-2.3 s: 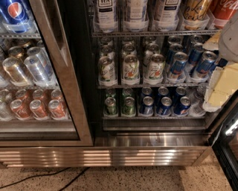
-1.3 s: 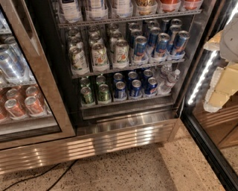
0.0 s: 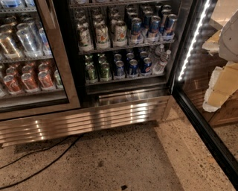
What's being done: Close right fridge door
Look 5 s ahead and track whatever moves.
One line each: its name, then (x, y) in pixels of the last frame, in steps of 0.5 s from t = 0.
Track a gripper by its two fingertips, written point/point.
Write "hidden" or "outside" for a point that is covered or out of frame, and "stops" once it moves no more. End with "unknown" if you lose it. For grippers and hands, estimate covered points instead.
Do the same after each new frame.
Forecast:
glass fridge door with steel frame: (212, 81) (209, 75) (208, 69) (176, 64) (145, 59) (115, 56) (104, 61) (103, 67) (103, 70) (103, 71) (104, 73)
robot gripper: (203, 46)/(208, 109) (203, 46)/(208, 109) (204, 47)/(209, 110) (204, 46)/(208, 110) (203, 46)/(208, 109) (203, 46)/(208, 109) (203, 46)/(208, 109) (203, 46)/(208, 109) (202, 51)/(206, 104) (200, 59)/(203, 97) (199, 67)/(200, 90)

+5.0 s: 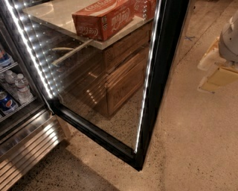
glass fridge door with steel frame: (104, 73) (104, 73) (104, 73) (104, 73) (104, 73) (104, 73) (104, 73) (104, 73) (104, 73) (131, 76) (156, 77)
robot gripper: (199, 67)/(200, 90) (198, 74)/(201, 82) (195, 75)/(198, 79) (191, 75)/(194, 78) (187, 74)/(190, 78) (180, 76)/(183, 79) (177, 75)/(180, 78) (175, 74)/(178, 77) (175, 72)/(178, 76) (174, 72)/(177, 75) (172, 70)/(175, 73)

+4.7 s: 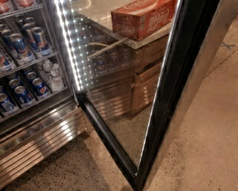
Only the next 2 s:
glass fridge door with steel frame: (139, 77) (164, 77) (169, 74) (165, 69) (160, 64)

